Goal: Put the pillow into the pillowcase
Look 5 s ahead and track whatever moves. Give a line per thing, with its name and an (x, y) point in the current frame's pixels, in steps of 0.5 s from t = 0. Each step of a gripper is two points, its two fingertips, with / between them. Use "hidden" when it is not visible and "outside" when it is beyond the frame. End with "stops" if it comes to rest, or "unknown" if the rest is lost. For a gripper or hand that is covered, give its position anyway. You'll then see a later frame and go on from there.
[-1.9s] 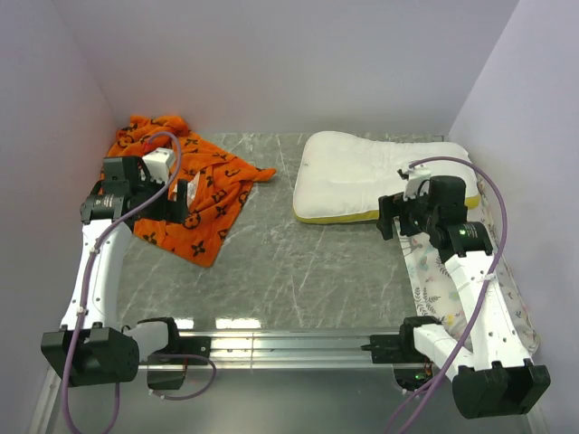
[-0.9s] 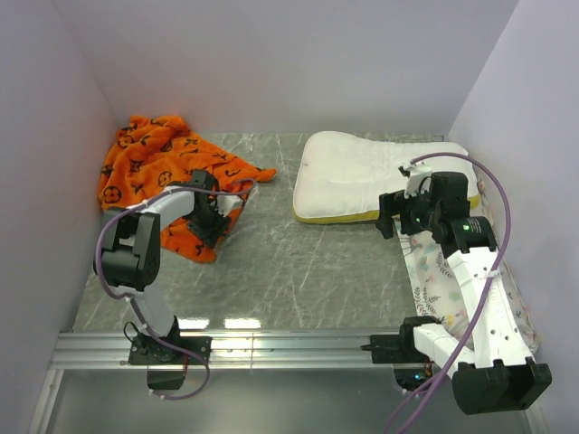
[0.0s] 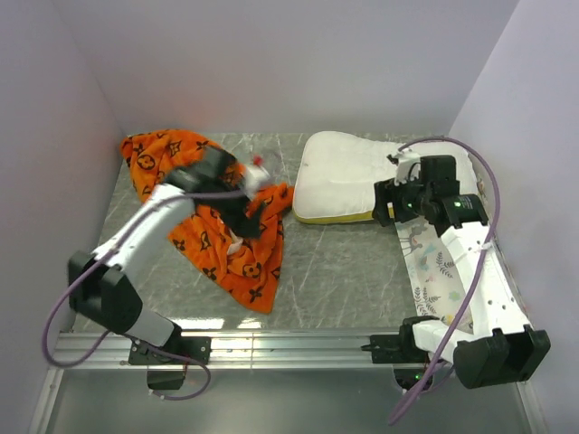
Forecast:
orange patterned pillowcase: (216, 214) (216, 214) (216, 214) (211, 223) (205, 233) (200, 233) stops
robot's left gripper: (246, 222)/(259, 239) (142, 198)/(166, 201) (148, 218)/(148, 218) (124, 264)/(124, 264) (109, 245)/(136, 244) (195, 226)/(216, 234) (204, 236)/(224, 247) (190, 231)/(197, 234) (202, 227)/(212, 232) (205, 229)/(205, 229) (201, 208)/(201, 208)
robot's right gripper: (372, 214)/(395, 207) (296, 192)/(311, 182) (263, 200)/(275, 193) (270, 202)/(275, 198) (265, 204)/(283, 192) (245, 217)/(255, 211) (252, 249)/(260, 247) (254, 247)/(261, 245) (254, 248)/(261, 245) (255, 249)/(263, 246) (280, 221)/(299, 206)

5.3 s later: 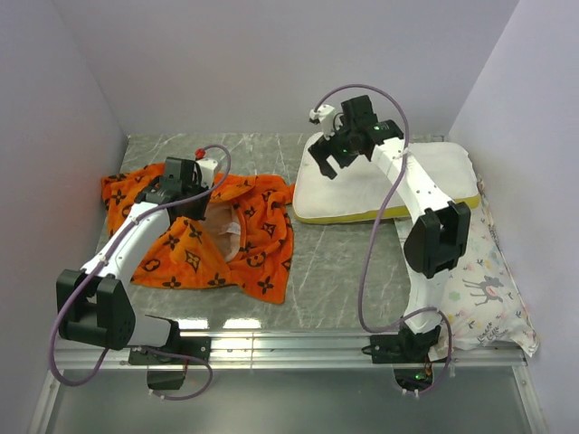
white pillow with yellow edge: (382, 178) (382, 178) (389, 179) (368, 204) (329, 232) (311, 230) (301, 230) (297, 231) (296, 212) (296, 190) (295, 193)
robot's left gripper: (205, 212)/(205, 212) (206, 214)/(206, 214) (208, 219)/(208, 219) (207, 213)/(207, 213) (212, 209)/(212, 209) (216, 210)/(216, 210) (216, 213)/(216, 213) (216, 212)/(216, 212) (223, 225)/(223, 225) (224, 241)/(224, 241) (228, 240)/(228, 240)
robot's right gripper: (322, 174)/(340, 154) (340, 192)/(352, 173) (348, 179)/(348, 179) (354, 176)/(354, 176) (311, 242)/(311, 242) (287, 233)/(287, 233) (272, 235)/(272, 235) (274, 243)/(274, 243) (264, 207)/(264, 207) (268, 202)/(268, 202) (269, 212)/(283, 196)

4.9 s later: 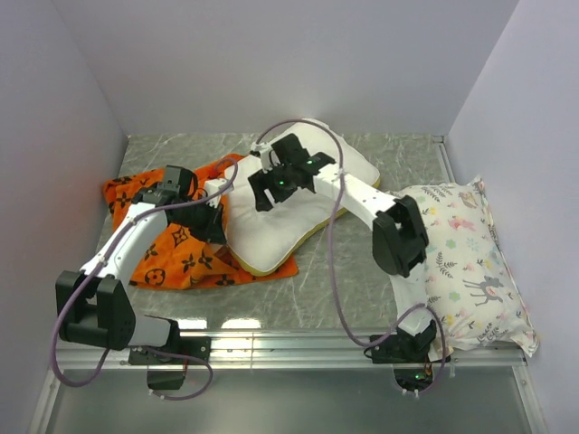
orange patterned pillowcase: (194, 227) (194, 227) (192, 225) (187, 222) (184, 213) (186, 204) (189, 197) (187, 191) (186, 191) (189, 196) (193, 206)
white pillow with yellow edge: (295, 193) (294, 193) (290, 192) (285, 190) (281, 191) (283, 191) (284, 188) (284, 188) (284, 188) (290, 197) (297, 210)
robot's left gripper: (227, 242)/(227, 242) (230, 238)/(232, 239) (225, 232)/(225, 232) (230, 226)/(230, 226) (235, 226)/(235, 226) (216, 213)/(224, 214) (182, 212)/(205, 220) (215, 241)/(226, 267) (236, 248)/(235, 266) (282, 269)/(282, 269) (294, 279)/(286, 299)
robot's right gripper: (258, 209)/(273, 198) (286, 259)/(294, 235) (272, 247)/(272, 247) (243, 236)/(243, 236) (222, 240)/(222, 240) (216, 226)/(216, 226) (219, 210)/(219, 210) (218, 210)/(218, 210) (218, 212)/(218, 212) (216, 215)/(216, 215) (223, 235)/(223, 235)

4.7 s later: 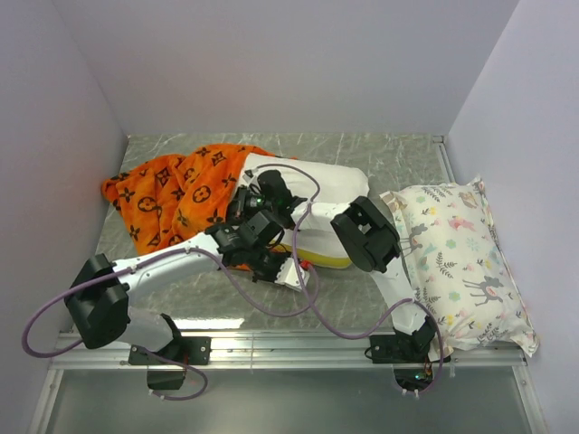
orange patterned pillowcase: (191, 203) (195, 210) (197, 214) (197, 214) (197, 214) (198, 214) (200, 214) (204, 215) (205, 220) stops
robot's left gripper: (286, 284)/(286, 284) (266, 219)/(270, 251) (218, 143)/(243, 151) (240, 155)/(253, 157) (209, 179)/(226, 183) (207, 226)/(223, 230) (217, 226)/(217, 226) (256, 225)/(256, 225) (247, 238)/(247, 238) (234, 154)/(255, 162) (241, 170)/(257, 172)
robot's right gripper: (216, 221)/(216, 221) (222, 237)/(231, 242) (263, 200)/(279, 201) (300, 182)/(318, 180) (247, 214)/(248, 214) (236, 226)/(236, 227) (226, 230)/(226, 230) (218, 230)/(219, 231) (259, 228)/(270, 232) (323, 163)/(345, 167) (338, 182)/(359, 192)

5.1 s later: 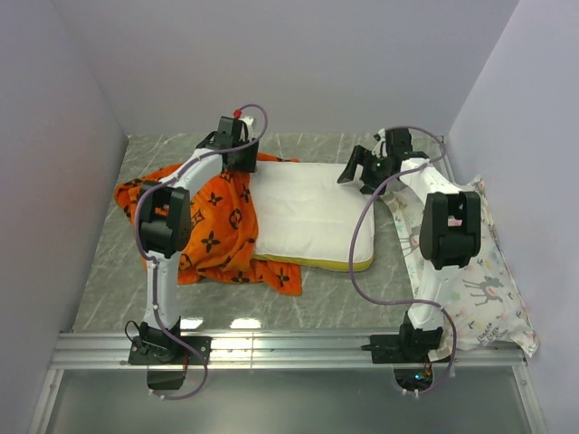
orange patterned pillowcase: (205, 221) (203, 221) (201, 221) (200, 221) (204, 209) (207, 204) (207, 203) (207, 203) (205, 202) (204, 202) (204, 223)
white pillow with yellow edge: (301, 213) (297, 214) (295, 215) (286, 218) (278, 227) (278, 221) (279, 219) (279, 219) (282, 215) (281, 215) (280, 239)
robot's left gripper: (242, 167)/(256, 169) (241, 161)/(255, 163) (242, 162)/(249, 162) (260, 162)/(260, 162) (300, 181)/(300, 181) (248, 148)/(266, 154) (156, 209)/(175, 216) (158, 243)/(175, 266) (203, 252)/(202, 284) (234, 273)/(234, 274) (293, 307)/(293, 307)
robot's right gripper: (338, 182)/(358, 192) (334, 188)/(352, 195) (336, 192)/(350, 197) (332, 197)/(336, 198) (324, 209)/(325, 209) (323, 193)/(342, 197) (257, 253)/(272, 226) (263, 251)/(264, 249) (261, 239)/(261, 239) (256, 238)/(256, 238) (240, 253)/(240, 253)

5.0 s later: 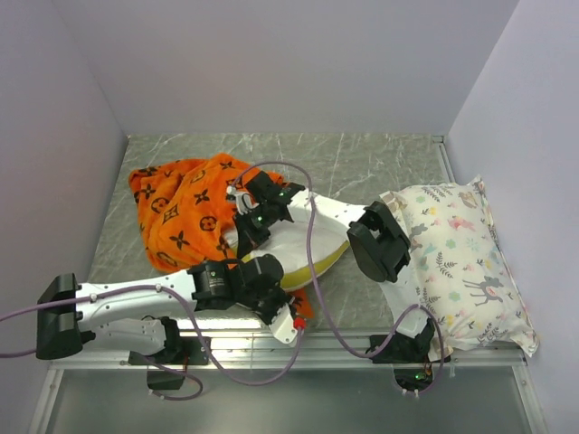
orange patterned pillowcase: (204, 224) (204, 225) (204, 226) (204, 227) (208, 245) (208, 264) (204, 266) (199, 268) (199, 264) (202, 258) (209, 264)
white pillow with yellow edge: (280, 241) (279, 249) (279, 249) (280, 249) (280, 262) (280, 276) (280, 276) (280, 276) (267, 281) stops
robot's left gripper: (292, 310)/(292, 310) (289, 260)/(288, 290) (225, 194)/(242, 204) (225, 225)/(231, 229) (299, 245)/(299, 245) (268, 224)/(280, 236) (256, 185)/(276, 197) (260, 209)/(264, 211) (298, 206)/(298, 206) (309, 206)/(314, 206) (253, 187)/(271, 197)
robot's right gripper: (240, 256)/(240, 256) (240, 268)/(251, 261) (304, 220)/(323, 215) (320, 236)/(337, 236) (314, 241)/(314, 241) (308, 243)/(322, 242) (311, 233)/(333, 231) (312, 240)/(324, 238) (296, 245)/(296, 245) (297, 237)/(297, 237) (318, 237)/(337, 236)

